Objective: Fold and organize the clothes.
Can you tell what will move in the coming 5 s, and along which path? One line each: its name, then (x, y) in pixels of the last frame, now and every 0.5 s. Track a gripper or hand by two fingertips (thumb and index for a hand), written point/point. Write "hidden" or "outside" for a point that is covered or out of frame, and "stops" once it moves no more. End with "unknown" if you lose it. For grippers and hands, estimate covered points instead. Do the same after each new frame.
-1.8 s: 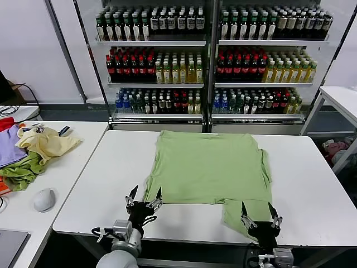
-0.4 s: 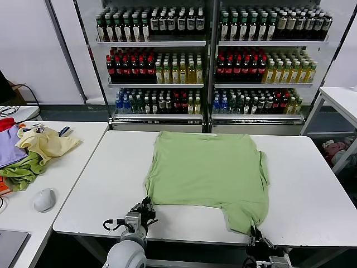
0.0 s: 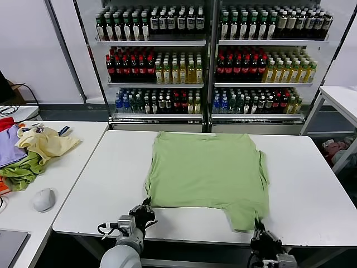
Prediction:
green polo shirt: (209, 174) (209, 170) (209, 162) (208, 160) (208, 159) (209, 160) (208, 160) (206, 161) (205, 172) (203, 183) (201, 186)
robot's left gripper: (148, 196)/(149, 196) (152, 181)/(153, 181) (155, 171)/(156, 171) (158, 163)/(159, 163) (151, 162)/(158, 162) (145, 169)/(163, 169) (150, 173)/(159, 173) (153, 176)/(154, 176) (149, 190)/(150, 190) (135, 204)/(141, 204) (123, 182)/(143, 181)
robot's right gripper: (260, 210)/(258, 210) (267, 189)/(265, 189) (267, 172)/(265, 172) (262, 165)/(260, 165) (267, 168)/(255, 169) (279, 180)/(257, 179) (268, 185)/(258, 185) (262, 187)/(261, 187) (266, 199)/(264, 199) (272, 202)/(263, 202) (272, 169)/(250, 169)

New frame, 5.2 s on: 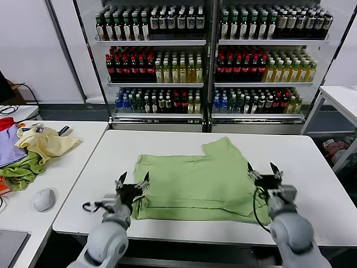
green polo shirt: (201, 186) (201, 186) (201, 186) (198, 185) (196, 185) (196, 187) (195, 190) (195, 194) (195, 195) (195, 195) (187, 194)
human hand: outside (354, 95)/(346, 109) (348, 97)/(339, 116) (343, 101)/(336, 122) (355, 98)/(349, 114) outside outside outside outside outside (354, 119)/(342, 138)
robot's left gripper: (127, 172)/(149, 172) (136, 156)/(155, 157) (135, 157)/(152, 157) (136, 160)/(148, 159) (142, 161)/(145, 161) (141, 157)/(142, 157) (140, 163)/(141, 163) (141, 179)/(142, 179) (131, 186)/(144, 184) (122, 194)/(143, 192) (124, 193)/(133, 192)
robot's right gripper: (265, 158)/(244, 158) (249, 142)/(230, 143) (241, 141)/(224, 142) (229, 150)/(221, 150) (224, 150)/(223, 150) (230, 145)/(229, 145) (237, 157)/(235, 157) (243, 175)/(241, 175) (254, 183)/(239, 184) (257, 183)/(235, 186) (255, 177)/(233, 180)

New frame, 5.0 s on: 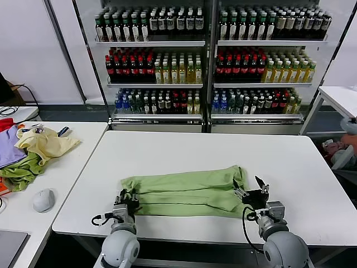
green polo shirt: (187, 194) (164, 190) (165, 189) (179, 188) (184, 189) (185, 189) (186, 190) (186, 190) (184, 190) (159, 185) (104, 174)
human hand: (354, 119)/(342, 138) (353, 88)/(342, 112) outside outside outside outside outside outside outside (353, 110)/(352, 128) outside
robot's left gripper: (124, 193)/(133, 192) (103, 178)/(105, 177) (120, 163)/(122, 163) (168, 163)/(169, 162) (196, 167)/(202, 165) (185, 168)/(203, 165) (152, 177)/(172, 176) (149, 186)/(168, 186) (155, 187)/(161, 186) (143, 181)/(144, 180) (83, 156)/(83, 155)
robot's right gripper: (255, 177)/(233, 180) (253, 166)/(231, 170) (252, 164)/(230, 168) (248, 163)/(227, 167) stops

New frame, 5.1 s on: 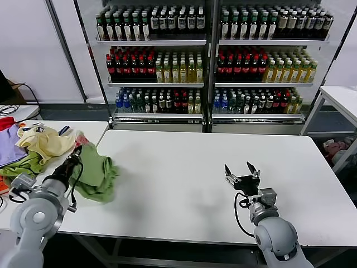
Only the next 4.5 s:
green polo shirt: (93, 172) (133, 164) (170, 170) (175, 174) (174, 174) (178, 172) (197, 165) (203, 164) stops
robot's left gripper: (81, 150)/(82, 149) (147, 153)/(148, 152) (196, 162)/(201, 161) (174, 163)/(190, 160) (125, 168)/(145, 163) (112, 173)/(132, 167) (113, 174)/(134, 168) (121, 173)/(144, 170) (120, 174)/(144, 172) (115, 174)/(139, 173)
robot's right gripper: (247, 163)/(225, 166) (252, 163)/(230, 165) (259, 160)/(236, 162) (242, 162)/(221, 163) (216, 171)/(197, 171) (207, 172)/(197, 173) (223, 159)/(221, 159) (248, 154)/(234, 156) (264, 172)/(240, 174) (263, 176)/(238, 178)

